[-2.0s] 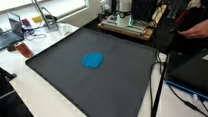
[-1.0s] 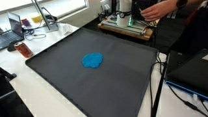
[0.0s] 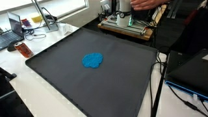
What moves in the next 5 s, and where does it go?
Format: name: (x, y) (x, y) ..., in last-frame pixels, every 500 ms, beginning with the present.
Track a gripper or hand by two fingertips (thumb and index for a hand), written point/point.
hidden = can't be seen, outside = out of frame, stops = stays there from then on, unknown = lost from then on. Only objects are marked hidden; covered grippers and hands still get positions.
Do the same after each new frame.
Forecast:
thin wooden stick: hidden hidden hidden hidden hidden (104, 20) (103, 18) (103, 19) (101, 31) (100, 42) (100, 52)
human hand: (132, 0)/(131, 1) (132, 2)/(131, 4) (137, 13)/(136, 15) outside outside outside outside outside outside outside outside
gripper: outside outside outside outside outside (101, 10)/(104, 10) (100, 11)/(103, 11) (100, 11)/(103, 11) (98, 22)/(101, 22) (97, 42)/(99, 42) (96, 55)/(98, 57)

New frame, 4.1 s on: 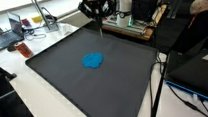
thin wooden stick: (101, 32) (100, 43) (100, 54) (99, 61) hidden hidden hidden hidden hidden hidden hidden
gripper: (98, 24)/(100, 24) (97, 45)/(99, 45) (96, 56)/(98, 57) (95, 57)/(96, 58) (95, 58)/(96, 60) (96, 60)/(97, 62) (95, 60)/(96, 62) (92, 59)/(92, 61) (88, 55)/(89, 57) (82, 54)/(83, 56) (77, 56)/(79, 58)

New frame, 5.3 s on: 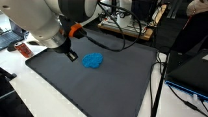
thin wooden stick: hidden (71, 63) (75, 60) (77, 60) (78, 59) (79, 59) (80, 60) (81, 58) (82, 58) (81, 56) (82, 56)
gripper: (74, 57)/(75, 58) (69, 59)/(70, 61) (73, 57)/(74, 58) (74, 54)/(75, 55) (76, 54)/(77, 55) (76, 55)/(78, 56) (77, 55)/(78, 56) (79, 54)/(80, 54) (81, 52)/(82, 53) (81, 51)/(82, 52) (82, 50)/(82, 50)

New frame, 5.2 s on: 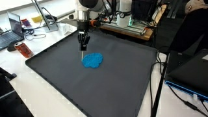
thin wooden stick: (83, 55) (85, 54) (92, 52) (98, 52) (99, 50) (101, 46) (102, 39) (97, 37) (97, 42) (98, 47) (97, 49)
gripper: (83, 50)/(84, 50) (85, 48)/(86, 48) (93, 47)/(94, 47) (101, 46)/(102, 47) (100, 46)/(102, 46) (103, 41)/(104, 41) (106, 32)/(107, 33) (98, 30)/(100, 31) (100, 35)/(101, 36) (98, 41)/(100, 42) (97, 43)/(98, 43)

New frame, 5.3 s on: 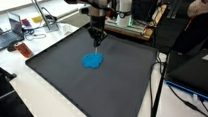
thin wooden stick: (96, 51) (96, 55) (97, 58) (97, 58) (98, 55) (99, 50) (99, 49) (99, 49) (94, 47) (94, 50) (92, 51)
gripper: (96, 45)/(98, 46) (96, 50)/(98, 51) (97, 53)/(98, 54) (97, 54)/(98, 55) (99, 49)/(100, 50) (99, 44)/(101, 45) (102, 43)/(103, 44) (100, 43)/(102, 44) (97, 42)/(98, 43) (98, 44)/(99, 46) (97, 46)/(98, 48)

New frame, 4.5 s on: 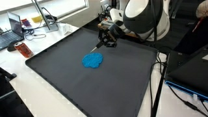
thin wooden stick: (94, 49) (92, 51) (92, 53) (93, 53) (95, 54) (92, 54) (90, 54) (90, 53) (91, 51) (90, 51) (89, 53)
white VR controller: hidden hidden hidden hidden hidden (192, 1) (185, 1) (176, 2) (171, 5) (168, 7) (166, 7)
human hand: outside outside outside outside outside outside outside (174, 1)/(177, 8) (171, 1)/(174, 10) (167, 3)/(169, 12) (165, 3)/(165, 13)
gripper: (98, 44)/(99, 46) (97, 46)/(98, 47) (96, 48)/(97, 50) (97, 48)/(98, 49) (98, 47)/(100, 49) (93, 47)/(95, 49) (90, 47)/(91, 48) (89, 47)/(91, 47) (90, 45)/(92, 45) (89, 45)/(91, 45) (88, 48)/(89, 48)

